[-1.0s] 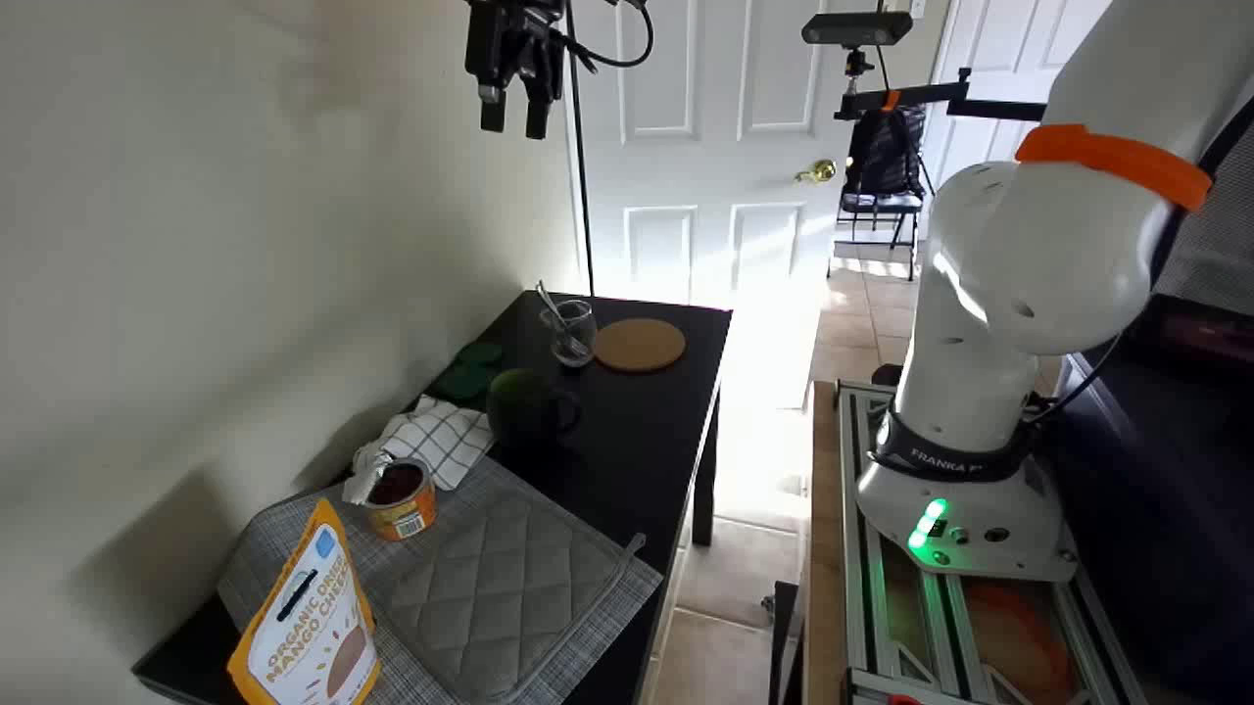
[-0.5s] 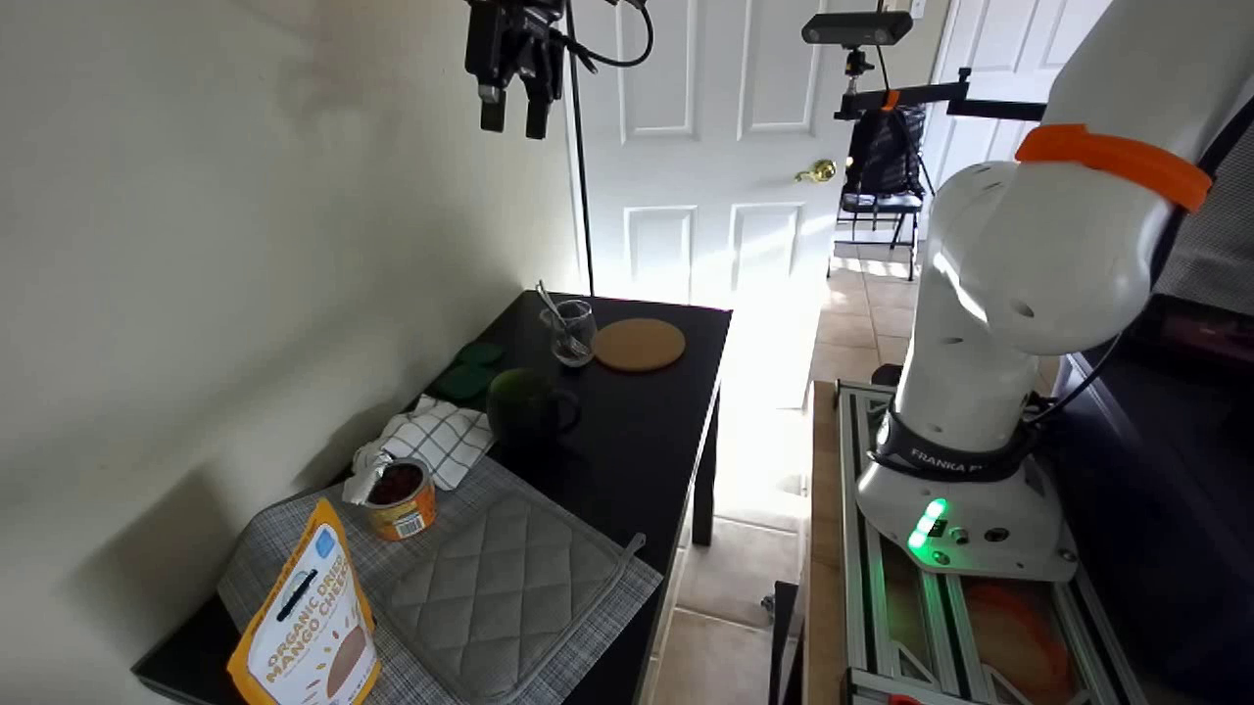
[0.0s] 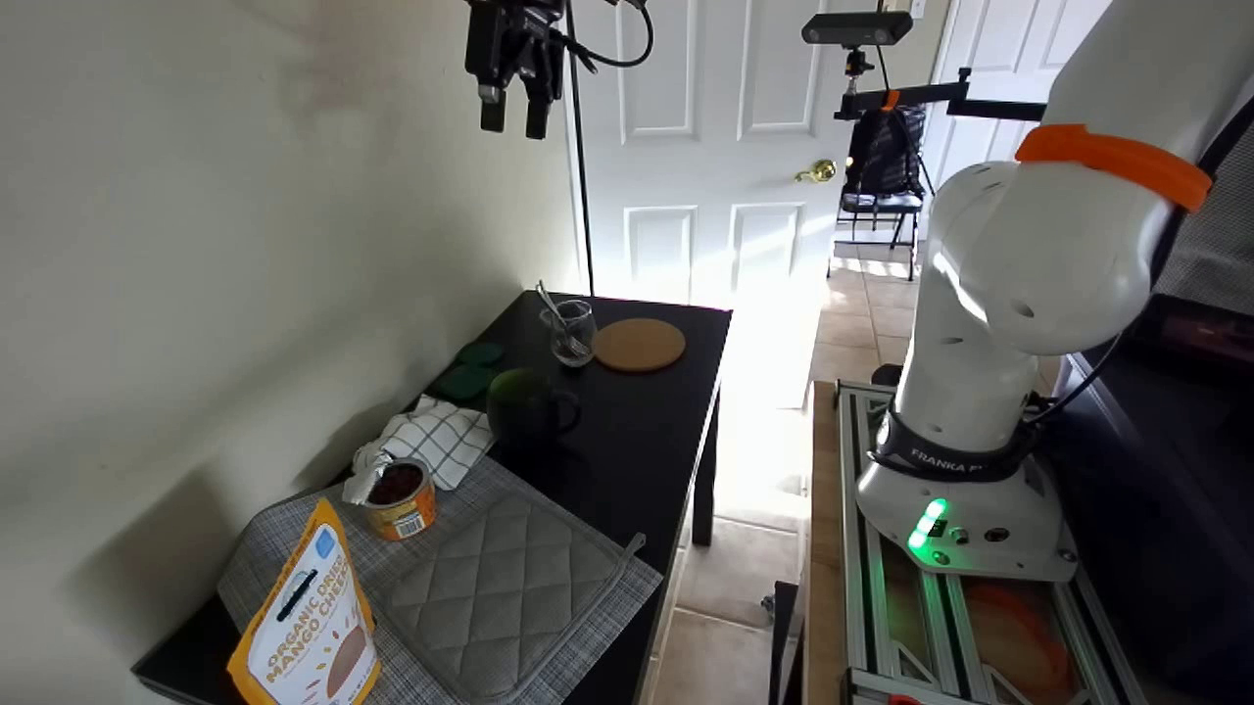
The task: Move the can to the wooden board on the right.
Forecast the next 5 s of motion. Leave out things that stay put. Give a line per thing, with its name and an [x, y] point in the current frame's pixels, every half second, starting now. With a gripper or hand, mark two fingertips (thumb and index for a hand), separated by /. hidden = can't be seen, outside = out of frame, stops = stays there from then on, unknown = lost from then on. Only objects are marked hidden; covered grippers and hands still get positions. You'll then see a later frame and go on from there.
human hand: outside outside outside outside outside [1172, 2]/[1150, 10] [1159, 4]/[1132, 23] [1163, 12]/[1133, 27] [1180, 26]/[1150, 36] [1183, 25]/[1154, 35] [1186, 18]/[1159, 27]
gripper: [535, 139]/[497, 133] [548, 148]/[516, 144] [582, 227]/[566, 230] [578, 253]/[558, 262] [532, 280]/[496, 300] [486, 355]/[440, 394] [475, 374]/[428, 415] [473, 407]/[423, 447] [451, 430]/[398, 468] [439, 461]/[412, 481] [430, 474]/[423, 479]

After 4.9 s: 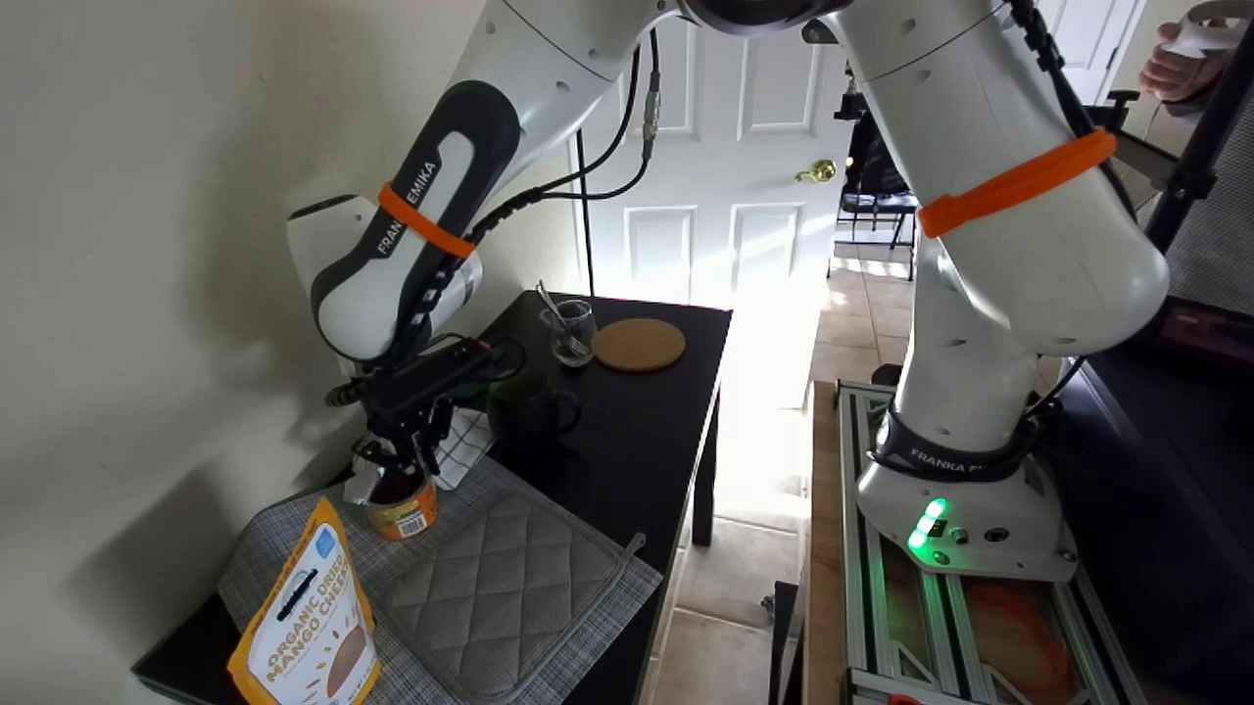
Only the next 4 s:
open orange can: [400, 497] [382, 499] [385, 426] [436, 350] [477, 332] [583, 290] [661, 290] [655, 303] [651, 315]
human hand: [1187, 22]/[1160, 31] [1178, 0]/[1154, 4] outside [1218, 2]/[1194, 10] [1207, 2]/[1182, 14] outside outside outside outside
gripper: [433, 472]/[422, 480] [407, 469]/[401, 473] [416, 389]/[410, 393] [466, 328]/[459, 330] [497, 310]/[491, 313] [613, 270]/[607, 272] [701, 280]/[695, 281] [684, 304]/[679, 303] [665, 316]/[661, 314]

